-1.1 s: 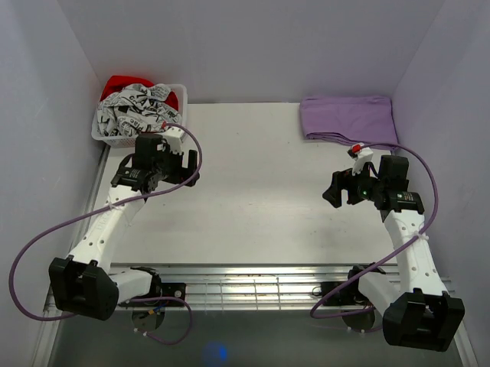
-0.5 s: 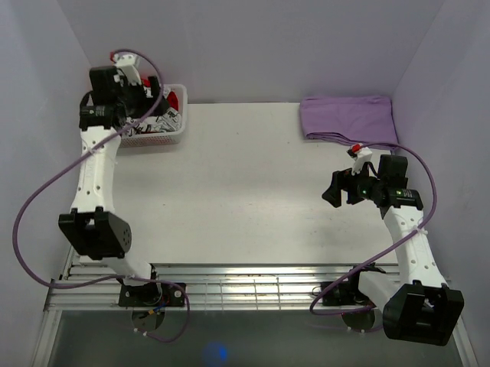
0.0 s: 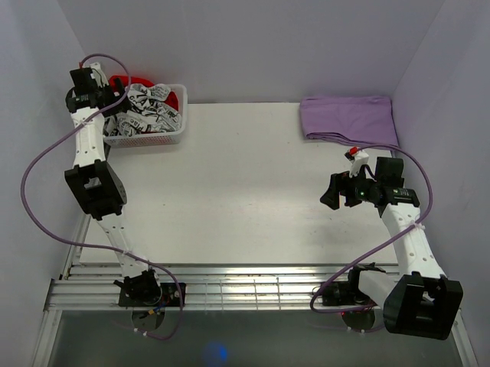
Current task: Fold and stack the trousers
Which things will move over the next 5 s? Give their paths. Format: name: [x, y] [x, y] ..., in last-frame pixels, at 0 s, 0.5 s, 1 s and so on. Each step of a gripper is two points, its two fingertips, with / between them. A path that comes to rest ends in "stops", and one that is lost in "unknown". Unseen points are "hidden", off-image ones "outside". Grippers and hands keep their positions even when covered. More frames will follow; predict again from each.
newspaper-print trousers: [139, 111] [141, 110] [139, 94] [167, 69] [215, 90] [243, 103] [253, 103] [261, 127] [268, 186] [264, 215] [264, 215]
robot's left gripper: [108, 113]/[130, 105] [127, 124]/[134, 121] [121, 59]/[121, 59] [156, 3]/[157, 4] [198, 10]/[199, 12] [228, 21]/[228, 22] [234, 36]/[234, 38] [204, 45]/[206, 46] [189, 126]/[190, 127] [179, 194]/[193, 216] [166, 185]/[181, 197]
robot's right gripper: [321, 199]/[339, 193] [321, 200]/[339, 195] [321, 198]/[340, 192] [322, 195]/[341, 188] [313, 188]/[327, 173] [257, 172]/[266, 151] [242, 130]/[252, 118] [315, 115]/[315, 114] [347, 119]/[347, 119] [308, 201]/[313, 185] [352, 211]/[361, 194]

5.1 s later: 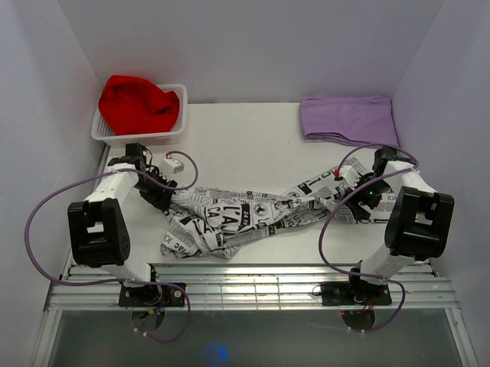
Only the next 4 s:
newspaper-print trousers: [264, 215] [249, 198] [245, 195] [243, 193] [245, 192] [262, 196] [265, 200] [260, 205] [256, 209]
robot's left gripper: [159, 200]/[168, 208] [139, 160]/[139, 160] [140, 152]/[140, 152] [142, 158]/[142, 158] [136, 136]/[136, 136] [127, 178]/[127, 178] [115, 201]/[131, 217] [131, 175]/[144, 182] [153, 189]/[153, 189]
robot's right gripper: [356, 219]/[364, 203] [363, 209]/[363, 209] [364, 208]/[376, 193] [357, 201]/[370, 189] [377, 190]/[377, 190] [411, 192]/[411, 192] [411, 223]/[411, 223] [408, 224]/[408, 224] [408, 210]/[408, 210]

